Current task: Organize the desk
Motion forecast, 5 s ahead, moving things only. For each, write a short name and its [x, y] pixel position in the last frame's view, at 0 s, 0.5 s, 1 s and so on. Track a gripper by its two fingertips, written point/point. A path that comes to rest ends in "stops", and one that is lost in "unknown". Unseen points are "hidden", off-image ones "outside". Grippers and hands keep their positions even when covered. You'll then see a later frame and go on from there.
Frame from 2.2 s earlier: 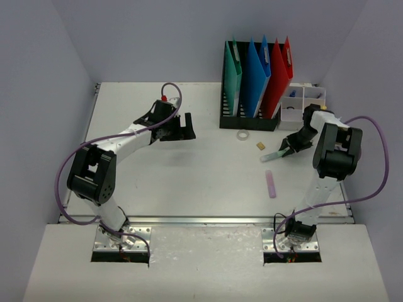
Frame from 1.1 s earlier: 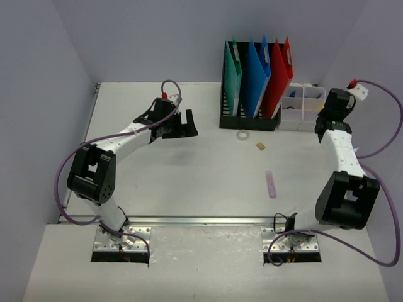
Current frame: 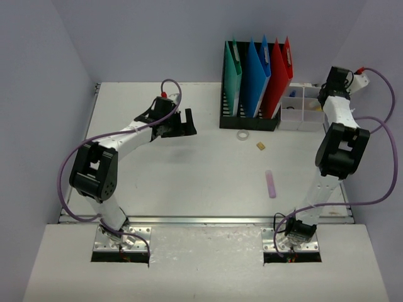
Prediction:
pink highlighter: [271, 184] [271, 184] [271, 184] [271, 184] [271, 184] [270, 184] [269, 182] [268, 181] hidden hidden [295, 127]
robot's left gripper: [177, 133]/[195, 133] [177, 133]/[195, 133] [174, 137]/[192, 137] [175, 138]/[193, 140] [177, 135]/[194, 140] [197, 133]/[210, 146] [192, 135]/[206, 146] [190, 133]/[205, 143] [186, 136]/[202, 144] [185, 136]/[201, 143] [185, 131]/[201, 137]
robot's right gripper: [330, 94]/[333, 97] [302, 119]/[314, 129] [275, 145]/[285, 139] [269, 190]/[267, 173] [274, 190]/[264, 175] [276, 193]/[265, 178] [268, 186]/[258, 171] [273, 192]/[262, 183] [267, 193]/[259, 187] [254, 180]/[252, 178] [275, 123]/[278, 122]

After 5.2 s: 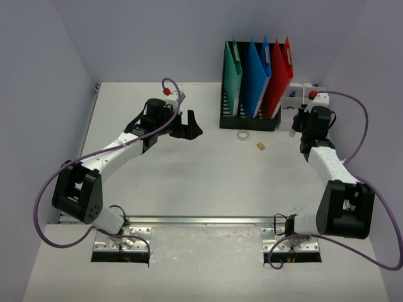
pink highlighter: [295, 127] hidden hidden hidden hidden [316, 108] stops
red clipboard folder: [278, 78] [278, 78] [278, 78] [278, 78] [278, 78] [271, 78] stops
robot's left gripper: [185, 126]/[201, 132] [185, 127]/[202, 132] [183, 128]/[199, 131] [182, 126]/[199, 129] [182, 126]/[198, 129] [180, 128]/[197, 131] [178, 129]/[195, 132] stops
robot's right gripper: [295, 117]/[299, 118] [320, 99]/[322, 100] [327, 85]/[329, 87] [321, 90]/[326, 94] [302, 92]/[311, 94] [260, 127]/[265, 125] [263, 142]/[270, 141] [260, 149]/[270, 149] [258, 143]/[267, 143] [256, 146]/[265, 146] [257, 148]/[267, 148]

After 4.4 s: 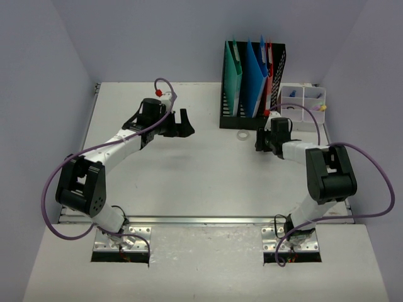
robot's left gripper: [176, 129]/[193, 131] [175, 129]/[192, 131] [175, 130]/[192, 132] [174, 129]/[191, 132] [176, 130]/[192, 133] [174, 130]/[191, 132] [173, 130]/[190, 133] [173, 130]/[190, 133] [171, 132]/[189, 134] [168, 133]/[186, 135] [168, 133]/[185, 135]
robot's right gripper: [256, 145]/[265, 145] [258, 149]/[265, 148] [257, 146]/[264, 145] [261, 147]/[264, 147] [285, 116]/[288, 117] [289, 109]/[292, 110] [284, 112]/[296, 116] [258, 123]/[270, 127] [245, 140]/[257, 145] [243, 137]/[253, 142] [245, 136]/[252, 140]

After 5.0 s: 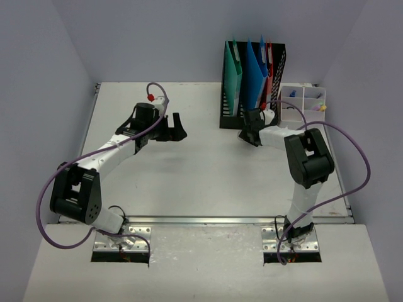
clear tape roll: [242, 135] [251, 143] [239, 129] [232, 128] [227, 128] [222, 130] [214, 132] [214, 131] [213, 130] [213, 131] [216, 135]
robot's left gripper: [168, 133]/[185, 135] [177, 135]/[191, 138] [218, 128]/[226, 136] [220, 133]/[226, 137] [221, 131]/[227, 134] [217, 132]/[219, 132] [214, 134]/[214, 136] [216, 136]/[216, 138] [213, 137]/[213, 139] [211, 130]/[212, 133] [216, 139]/[216, 141]
robot's right gripper: [245, 136]/[252, 140] [254, 147]/[254, 147] [242, 126]/[242, 126] [234, 120]/[234, 120] [231, 123]/[231, 123] [223, 135]/[233, 127] [221, 145]/[225, 135] [220, 151]/[222, 142] [217, 145]/[222, 139] [215, 139]/[221, 141] [223, 133]/[228, 122]

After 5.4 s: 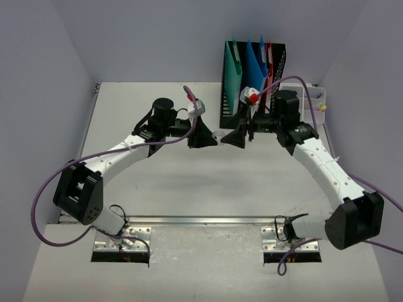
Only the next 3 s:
clear tape roll: [219, 137] [227, 137] [236, 137] hidden hidden hidden hidden
robot's left gripper: [217, 140]/[218, 142] [219, 138]/[219, 141] [217, 132]/[220, 144] [201, 121]/[209, 133] [202, 119]/[211, 131] [201, 122]/[210, 134] [199, 120]/[209, 131]
robot's right gripper: [221, 140]/[224, 126] [222, 139]/[223, 131] [226, 137]/[227, 136] [293, 125]/[294, 124] [309, 117]/[310, 115] [315, 114]/[315, 112] [313, 120]/[315, 109]

